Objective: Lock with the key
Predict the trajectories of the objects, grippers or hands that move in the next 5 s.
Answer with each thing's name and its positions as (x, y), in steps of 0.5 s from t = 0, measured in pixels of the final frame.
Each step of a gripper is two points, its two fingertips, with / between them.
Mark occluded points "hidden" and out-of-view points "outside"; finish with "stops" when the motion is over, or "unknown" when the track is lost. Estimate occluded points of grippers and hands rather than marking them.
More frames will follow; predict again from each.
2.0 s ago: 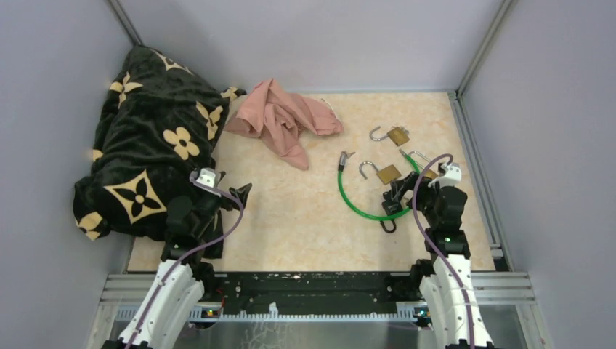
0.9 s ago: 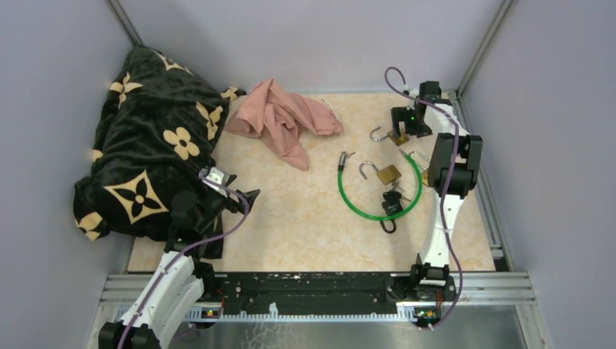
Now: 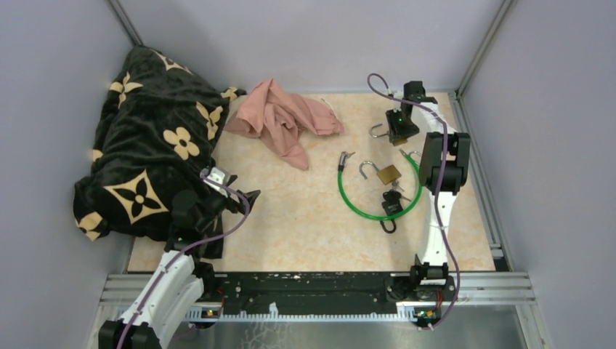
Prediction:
brass padlock: (392, 135) (367, 153) (338, 170) (318, 186) (310, 188) (302, 184) (308, 183) (310, 186) (310, 190) stops
silver keys on ring: hidden hidden (364, 172) hidden hidden hidden (328, 184) (331, 186) hidden (331, 203) hidden
robot's left gripper: (238, 176)/(259, 189) (263, 172)/(274, 195) (299, 167)/(303, 190) (298, 182)/(300, 199) (297, 191)/(297, 191) (297, 194)/(297, 194) (299, 191)/(299, 191) (300, 193)/(300, 194) (299, 195)/(299, 195) (294, 191)/(295, 200) (296, 197)/(296, 197)
robot's right gripper: (392, 141)/(401, 139) (371, 161)/(382, 160) (340, 174)/(350, 172) (319, 197)/(328, 192) (314, 196)/(323, 192) (308, 204)/(323, 192) (321, 203)/(328, 182) (315, 195)/(316, 174) (308, 194)/(308, 190) (312, 195)/(312, 192) (312, 197)/(312, 193)

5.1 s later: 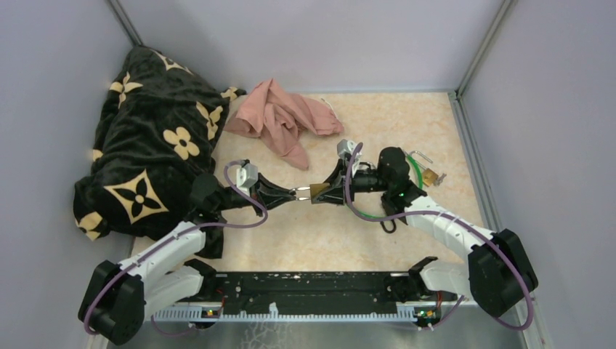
brass padlock: (313, 193) (314, 188) (314, 184) (315, 180) (319, 181) (322, 181) (323, 184) (325, 181) (325, 175) (326, 170) (326, 166)
robot's left gripper: (296, 196)/(296, 196) (298, 192)/(298, 192) (299, 190)/(299, 190) (301, 184)/(301, 184) (303, 191)/(303, 191) (306, 190)/(306, 190) (310, 195)/(310, 195) (310, 194)/(310, 194) (311, 185)/(311, 185) (312, 183)/(312, 183) (316, 176)/(316, 176)
robot's right gripper: (312, 196)/(312, 193) (312, 191)/(312, 187) (312, 189)/(313, 185) (314, 183)/(315, 179) (319, 186)/(319, 181) (320, 185)/(320, 180) (321, 186)/(321, 181) (323, 184)/(323, 179) (323, 177)/(323, 173) (321, 175)/(321, 170) (319, 168)/(320, 163)

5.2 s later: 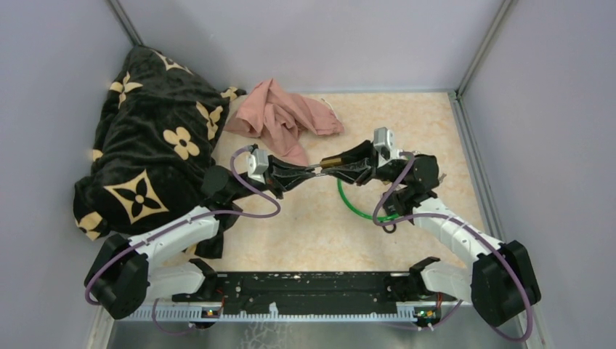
brass padlock: (326, 164) (325, 161) (323, 154) (325, 148) (325, 135) (319, 123) (320, 146) (313, 167) (311, 179) (308, 192) (301, 207)
silver keys on ring: hidden hidden hidden hidden hidden hidden hidden hidden hidden (328, 190) (321, 207)
robot's left gripper: (316, 173)/(316, 173) (315, 166)/(315, 166) (314, 159)/(314, 159) (316, 149)/(316, 149) (315, 136)/(315, 136) (311, 126)/(311, 126) (310, 150)/(310, 150) (304, 180)/(304, 182) (304, 185)/(304, 185) (297, 199)/(297, 199) (290, 213)/(290, 213)
robot's right gripper: (320, 166)/(320, 161) (318, 163)/(319, 158) (316, 157)/(317, 153) (317, 149)/(318, 144) (316, 137)/(317, 132) (308, 126)/(310, 121) (311, 149)/(311, 144) (306, 176)/(306, 172) (303, 181)/(303, 176) (308, 203)/(311, 178) (316, 215)/(317, 201)

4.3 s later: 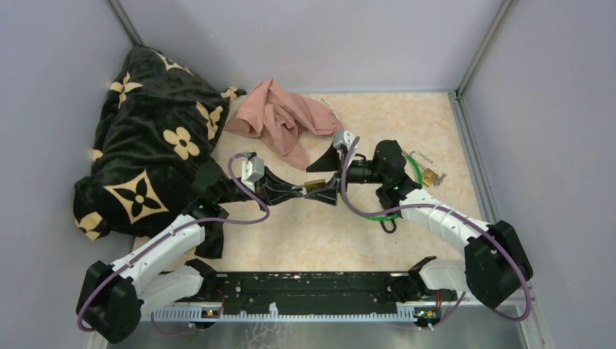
brass padlock: (310, 187) (304, 202) (298, 211) (289, 207) (281, 202) (270, 204) (264, 207) stops
silver keys on ring: (330, 184) (323, 201) (319, 216) (323, 209) (326, 202) (311, 208) (291, 213) (284, 210) (283, 207) stops
robot's left gripper: (302, 191)/(302, 191) (291, 212)/(291, 212) (290, 214)/(290, 214) (289, 214)/(289, 214) (276, 206)/(276, 206) (262, 206)/(262, 206) (241, 212)/(256, 199) (221, 183)/(239, 177) stops
robot's right gripper: (305, 194)/(306, 170) (316, 210)/(318, 195) (314, 214)/(314, 206) (313, 212)/(313, 211) (330, 201)/(330, 201) (306, 205)/(306, 204) (289, 211)/(289, 211) (276, 205)/(276, 205) (277, 199)/(284, 194) (348, 171)/(373, 165) (376, 182)/(400, 173)

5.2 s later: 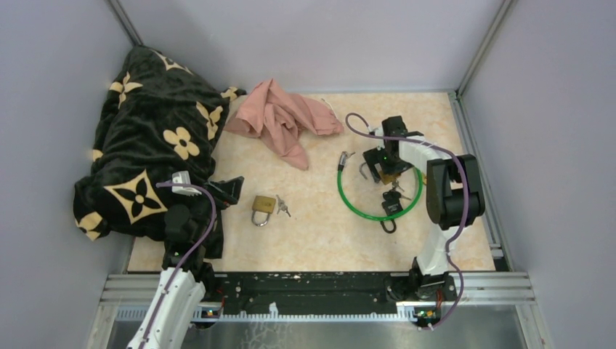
brass padlock: (383, 173) (378, 172) (360, 185) (335, 200) (316, 210) (308, 207) (305, 203) stops
silver keys on ring: (398, 187) (393, 186) (376, 198) (352, 215) (335, 225) hidden (326, 203) (326, 203) hidden hidden hidden
robot's left gripper: (224, 181)/(241, 177) (229, 179)/(244, 178) (281, 187)/(285, 205) (315, 183)/(313, 206) (311, 193)/(309, 208) (305, 205)/(305, 206) (296, 203)/(296, 203) (293, 204)/(293, 205) (293, 204)/(293, 204) (289, 199)/(291, 208) (291, 203)/(291, 203)
robot's right gripper: (376, 181)/(399, 172) (376, 180)/(391, 174) (361, 195)/(375, 191) (337, 204)/(348, 198) (321, 220)/(329, 211) (315, 222)/(325, 208) (315, 221)/(321, 198) (306, 212)/(309, 192) (302, 210)/(302, 206) stops

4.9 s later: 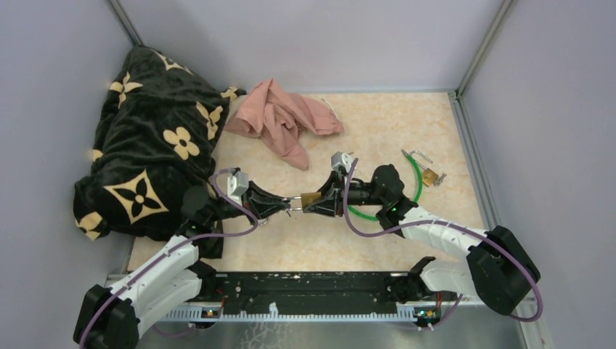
brass padlock: (305, 201) (305, 199) (306, 195) (305, 181) (305, 175) (305, 173) (306, 170) (309, 188) (305, 212) (300, 216) (299, 216)
robot's left gripper: (290, 203)/(290, 203) (292, 202)/(292, 202) (296, 199)/(296, 199) (297, 180)/(297, 180) (300, 175)/(300, 175) (302, 171)/(302, 171) (303, 168)/(303, 168) (303, 172)/(303, 172) (295, 210)/(295, 210) (290, 212)/(290, 212) (290, 214)/(290, 214)
robot's right gripper: (303, 206)/(303, 203) (302, 204)/(302, 200) (302, 201)/(302, 196) (300, 186)/(301, 183) (301, 182)/(302, 179) (299, 179)/(301, 175) (299, 177)/(301, 173) (303, 180)/(305, 175) (316, 216)/(321, 188) (317, 225)/(319, 207) (313, 221)/(314, 212)

